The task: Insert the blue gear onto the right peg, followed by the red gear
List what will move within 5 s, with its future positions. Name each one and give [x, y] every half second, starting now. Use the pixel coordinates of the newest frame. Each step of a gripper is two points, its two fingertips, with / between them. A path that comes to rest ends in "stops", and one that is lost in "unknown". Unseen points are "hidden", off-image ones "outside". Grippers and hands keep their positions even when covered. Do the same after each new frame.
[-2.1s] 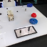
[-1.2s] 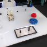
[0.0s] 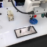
blue gear: [34, 21] [34, 21] [34, 21] [34, 21] [35, 21] [37, 19] [39, 18] [37, 20] [34, 23] [30, 26] [29, 26]
robot gripper with green pads: [32, 19]/[43, 17] [29, 20]/[40, 19] [29, 22]/[39, 20] [30, 23]/[38, 21] [31, 22]/[38, 21] [33, 21]/[40, 19] [34, 20]/[42, 18] [32, 22]/[41, 20] [29, 24]/[38, 22] [25, 28]/[34, 25] [25, 28]/[34, 26]

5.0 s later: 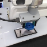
blue gear: [29, 26] [30, 26] [30, 26] [30, 26] [30, 27] [30, 26] [30, 25] [30, 25] [29, 26] [29, 26] [30, 26]
robot gripper with green pads: [25, 28]/[34, 26] [25, 28]/[34, 26] [25, 28]/[34, 26] [25, 28]/[34, 26] [25, 28]/[34, 26] [25, 28]/[34, 26] [25, 27]/[34, 25] [25, 26]/[34, 24] [24, 28]/[34, 26] [24, 28]/[34, 26] [25, 28]/[35, 26]

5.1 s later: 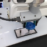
blue gear: [30, 26] [30, 27] [30, 28] [29, 30] stops
robot gripper with green pads: [25, 28]/[35, 26] [25, 28]/[35, 26] [25, 29]/[34, 28] [24, 31]/[34, 29] [24, 31]/[35, 29] [24, 26]/[38, 24] [26, 20]/[39, 18] [30, 16]/[41, 14] [33, 15]/[43, 13] [32, 16]/[41, 14] [31, 17]/[40, 15]

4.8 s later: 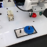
red gear: [34, 15] [34, 15] [34, 15] [35, 14] [38, 11] [39, 10] [38, 13] [38, 17] [36, 20] [33, 24] [32, 26]
robot gripper with green pads: [31, 17]/[40, 15] [30, 17]/[39, 16] [31, 17]/[38, 16] [33, 16]/[38, 15] [35, 13]/[40, 11] [35, 12]/[41, 11] [35, 16]/[41, 14] [34, 19]/[41, 17] [32, 22]/[39, 21] [30, 26]/[37, 25] [28, 28]/[35, 27]

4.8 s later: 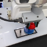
red gear: [32, 26] [31, 26] [32, 26] [31, 26] [31, 26] [31, 26] [31, 26] [31, 26] [31, 26] [31, 24] [31, 25]
robot gripper with green pads: [28, 28]/[36, 27] [28, 29]/[35, 27] [28, 28]/[35, 27] [28, 29]/[35, 27] [28, 29]/[35, 27] [28, 28]/[35, 27] [28, 28]/[35, 26] [27, 29]/[34, 27] [27, 28]/[34, 27] [27, 27]/[35, 25] [27, 27]/[35, 26]

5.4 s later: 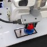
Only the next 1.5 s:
red gear: [30, 27] [30, 27] [30, 28] [30, 29]
robot gripper with green pads: [27, 29]/[34, 27] [27, 30]/[34, 28] [27, 30]/[34, 29] [27, 31]/[33, 30]

